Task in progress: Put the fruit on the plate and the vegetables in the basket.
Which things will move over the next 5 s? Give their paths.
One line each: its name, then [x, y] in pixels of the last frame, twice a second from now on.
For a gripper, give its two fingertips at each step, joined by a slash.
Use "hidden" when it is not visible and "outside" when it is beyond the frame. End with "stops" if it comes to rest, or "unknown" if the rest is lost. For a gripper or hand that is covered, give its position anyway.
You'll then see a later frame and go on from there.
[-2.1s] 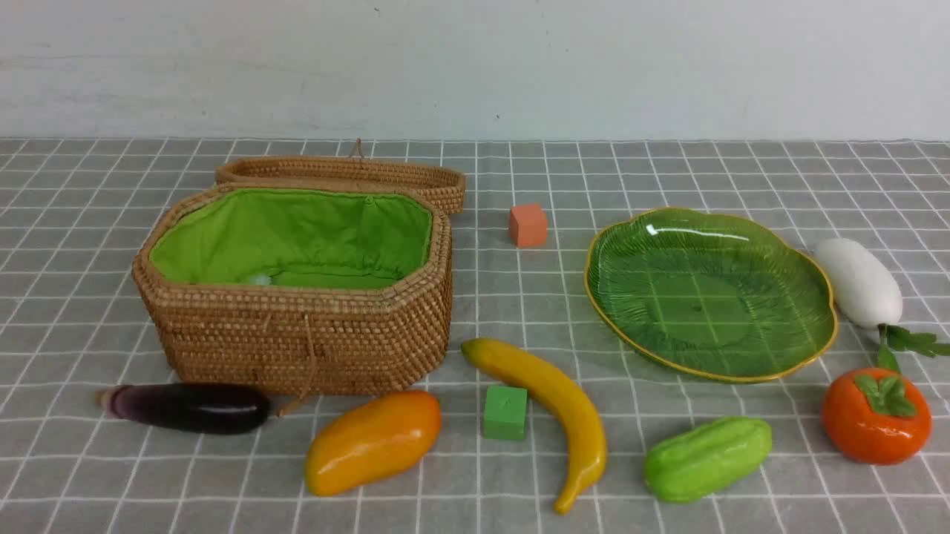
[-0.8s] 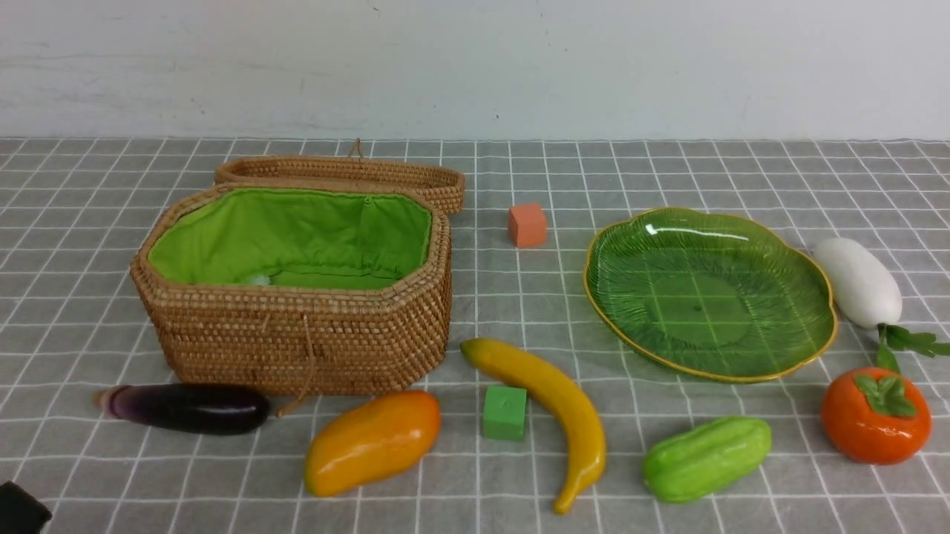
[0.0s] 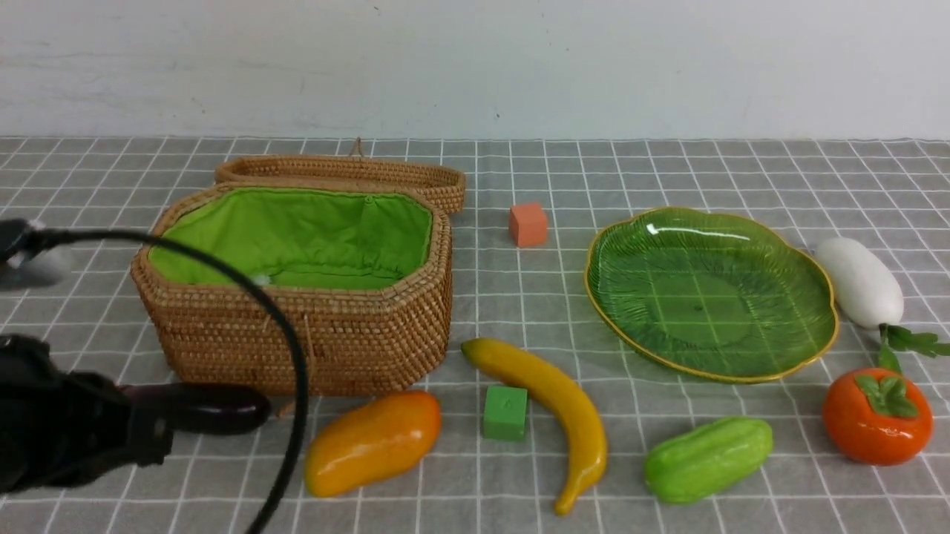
purple eggplant: [187, 408] [187, 408] [187, 408] [187, 408] [187, 409] [185, 413] [183, 417] [227, 282] [272, 147] [298, 222] [314, 273]
robot's left gripper: [163, 445]/[163, 445] [109, 443]/[109, 443] [83, 395]/[95, 426] [127, 389]/[121, 455] [135, 367]/[131, 423] [145, 392]/[135, 446] [151, 417]/[144, 452] [111, 393]/[108, 432] [224, 160]/[241, 200] [256, 189]/[281, 235] [262, 211]/[283, 221]
robot's right gripper: outside outside outside [946, 466]/[949, 463] [945, 464]/[949, 460] [944, 463]/[948, 459] [944, 465]/[948, 461] [940, 460]/[944, 455] [921, 293]/[927, 289] [905, 338]/[910, 334] [898, 381]/[902, 376]

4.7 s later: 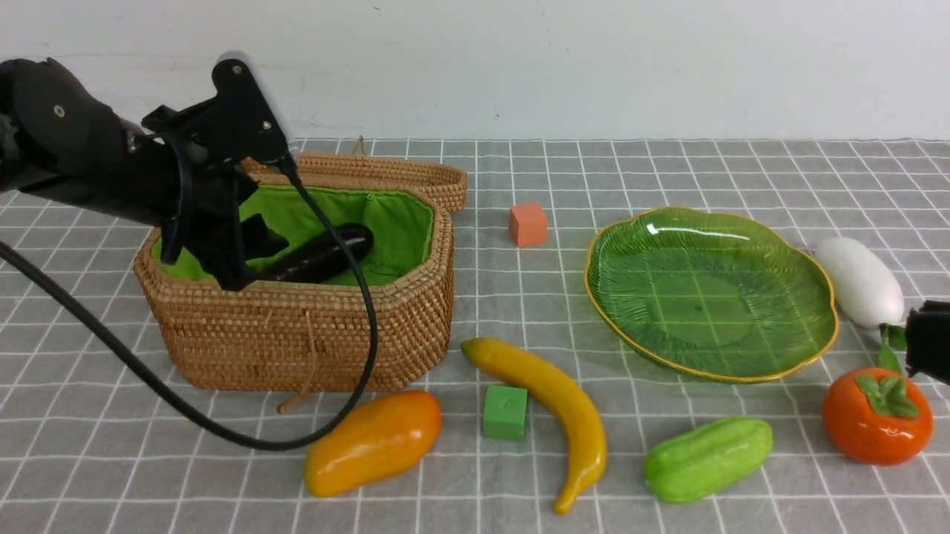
purple eggplant: [304, 261] [321, 281] [328, 289] stops
orange mango: [373, 442] [373, 442] [373, 442] [378, 439] [533, 367] [736, 277] [740, 296] [744, 315] [747, 329] stops
yellow banana: [557, 408] [557, 408] [557, 408] [557, 408] [557, 408] [557, 408] [557, 408] [557, 408] [557, 408] [561, 409] [621, 290]
robot's left gripper: [255, 196]/[280, 247] [311, 392]/[311, 392] [332, 415]/[387, 474] [343, 442]/[384, 488] [526, 320]/[583, 363] [696, 298]/[746, 328] [646, 290]/[710, 325] [500, 177]/[500, 178] [179, 416]/[179, 416] [105, 460]/[105, 460] [178, 478]/[178, 478]
robot's right gripper: [906, 337]/[910, 333] [893, 474]/[897, 467] [892, 492]/[897, 484] [889, 493]/[894, 484] [935, 415]/[943, 411] outside outside [877, 432]/[891, 429] [611, 430]/[637, 419] [562, 439]/[602, 420] [586, 378]/[621, 366]

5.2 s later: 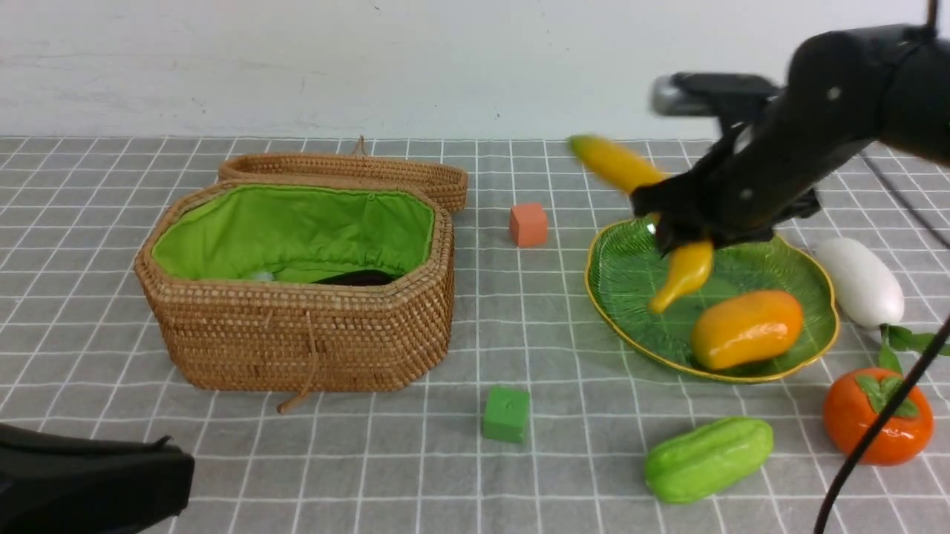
yellow banana: [661, 211] [655, 267] [680, 294] stops
green cucumber: [708, 458] [708, 458] [708, 458] [708, 458] [719, 464] [525, 310] [328, 154] hidden hidden hidden hidden
red-orange persimmon: [877, 417] [877, 417] [877, 417] [877, 417] [877, 417] [877, 417] [877, 417] [877, 417] [877, 417] [879, 407] [884, 384]
robot's left gripper: [180, 474]/[180, 475] [178, 480]/[178, 480] [176, 488]/[176, 488] [188, 522]/[188, 522] [186, 530]/[186, 530] [196, 433]/[196, 433] [157, 348]/[157, 348] [158, 361]/[159, 361] [163, 378]/[164, 378] [161, 389]/[162, 389] [160, 398]/[161, 399]
robot's right gripper: [656, 249]/[693, 248] [649, 286]/[688, 300] [697, 302]/[726, 295] [706, 495]/[692, 421] [704, 505]/[687, 452] [527, 277]/[558, 230] [285, 201]/[329, 161] [487, 148]/[523, 127] [908, 335]/[949, 337] [869, 371]/[943, 406] [828, 391]/[888, 418]

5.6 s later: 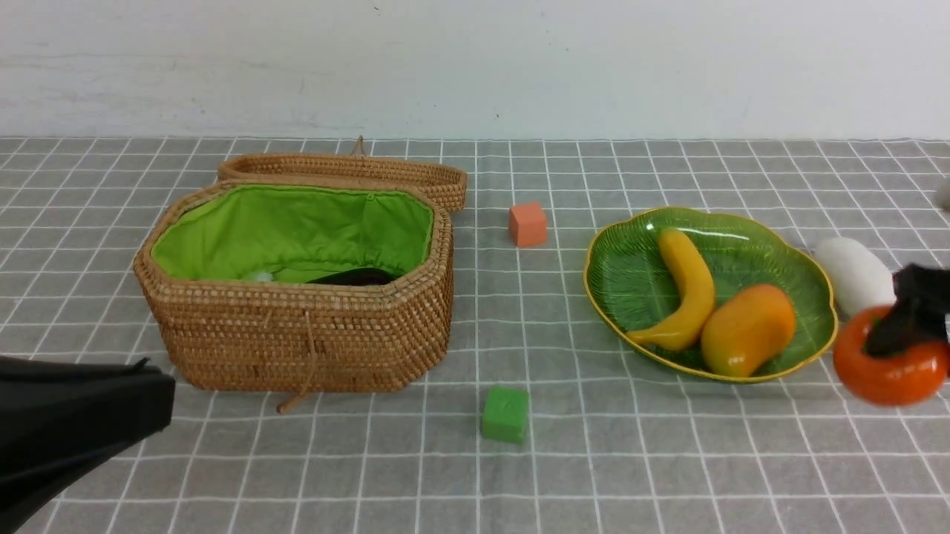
yellow banana: [681, 294] [678, 292] [661, 286] stops
red-orange persimmon: [889, 356] [757, 250] [762, 260] [762, 261] [763, 263] [764, 264] [764, 264] hidden hidden [764, 264] [764, 264]
white radish with leaves: [862, 286] [862, 286] [862, 286] [863, 286] [867, 285] [885, 261] [664, 143] [353, 131] [267, 199] [294, 251] [294, 251]
robot's left gripper: [161, 394]/[163, 396] [165, 376]/[167, 378] [169, 354]/[172, 356] [170, 362]/[172, 364] [170, 363]/[174, 366] [170, 363]/[175, 367] [158, 420]/[162, 424] [55, 347]/[61, 349] [55, 347]/[61, 349] [114, 349]/[114, 349] [130, 525]/[130, 525]
robot's right gripper: [869, 345]/[926, 365] [726, 250]/[773, 260] [819, 196]/[890, 192] [855, 266]/[917, 276] [830, 289]/[887, 298] [830, 293]/[880, 300] [713, 129]/[760, 128] [257, 162]/[301, 125] [271, 188]/[323, 138] outside outside

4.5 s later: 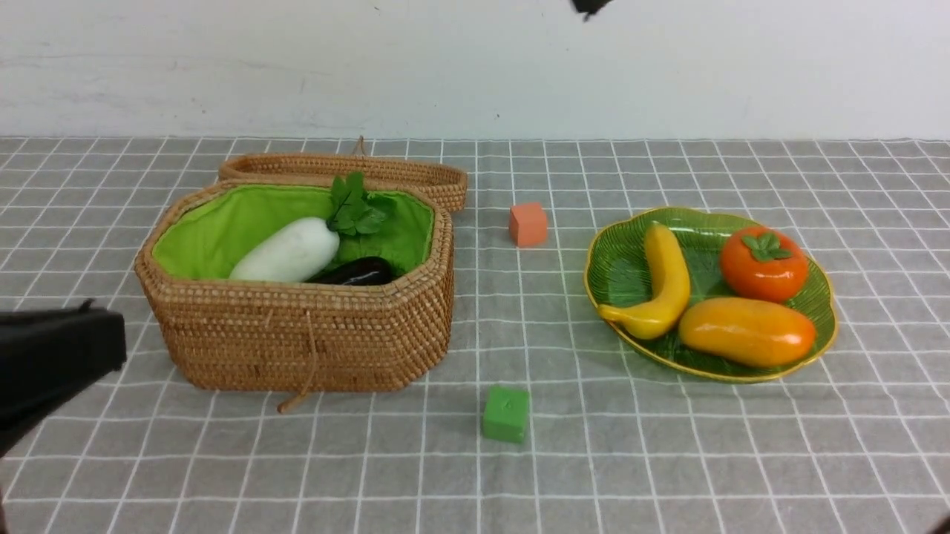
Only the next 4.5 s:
robot's left gripper: [109, 333]/[109, 333] [125, 522]/[126, 522] outside outside outside outside outside outside outside outside

